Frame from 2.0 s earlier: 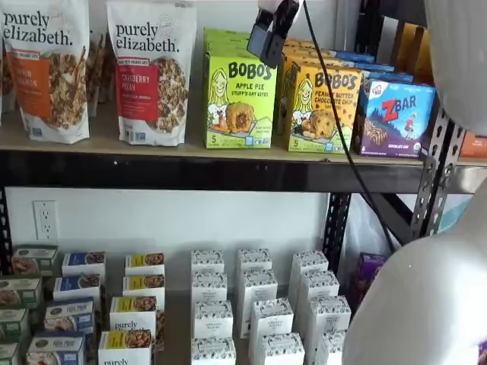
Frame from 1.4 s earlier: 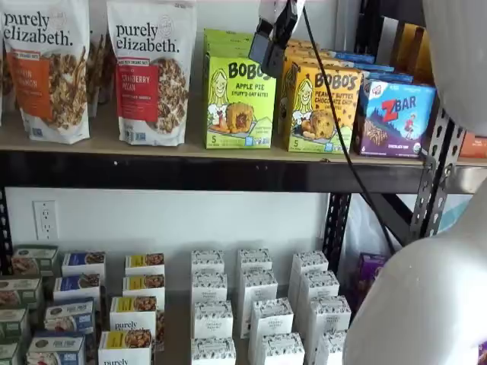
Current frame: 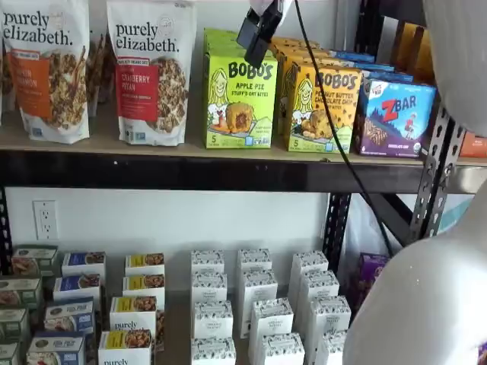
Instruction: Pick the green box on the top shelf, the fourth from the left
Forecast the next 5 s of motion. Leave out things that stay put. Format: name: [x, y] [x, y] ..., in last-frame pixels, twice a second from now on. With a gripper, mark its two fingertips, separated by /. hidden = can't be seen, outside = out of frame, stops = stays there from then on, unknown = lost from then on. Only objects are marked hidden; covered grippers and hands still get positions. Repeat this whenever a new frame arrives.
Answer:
robot gripper: [253, 65]/[242, 46] [249, 60]/[240, 38] [250, 58]/[242, 36] [251, 60]/[243, 39] [252, 63]/[244, 42] [253, 66]/[245, 46] [255, 70]/[246, 49] [257, 74]/[248, 52] [257, 79]/[248, 57] [255, 82]/[247, 63] [253, 84]/[246, 68]

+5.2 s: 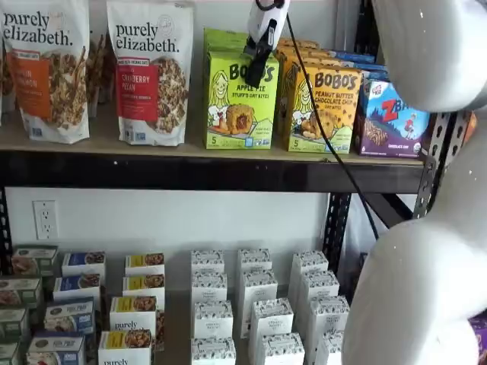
green Bobo's apple pie box: [241, 100] [241, 100] [241, 100] [241, 100] [242, 99] [242, 99] [242, 96] [245, 96] [249, 98] [253, 103] [258, 110]
robot gripper: [252, 85]/[246, 71] [253, 85]/[247, 73] [252, 86]/[247, 74] [252, 86]/[247, 75] [252, 86]/[248, 75] [253, 85]/[249, 74] [254, 82]/[250, 71] [257, 80]/[253, 69] [261, 83]/[256, 71] [265, 87]/[260, 76] [271, 95]/[266, 83]

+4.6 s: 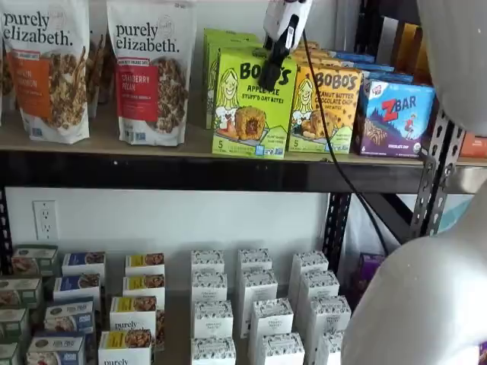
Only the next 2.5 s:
green Bobo's apple pie box: [253, 103] [260, 112] [267, 120] [277, 128] [286, 136] [295, 144]
robot gripper: [266, 88]/[261, 77] [272, 97]/[267, 85] [279, 105]/[274, 93] [291, 113]/[285, 100] [300, 121]/[294, 108] [309, 130]/[303, 116]

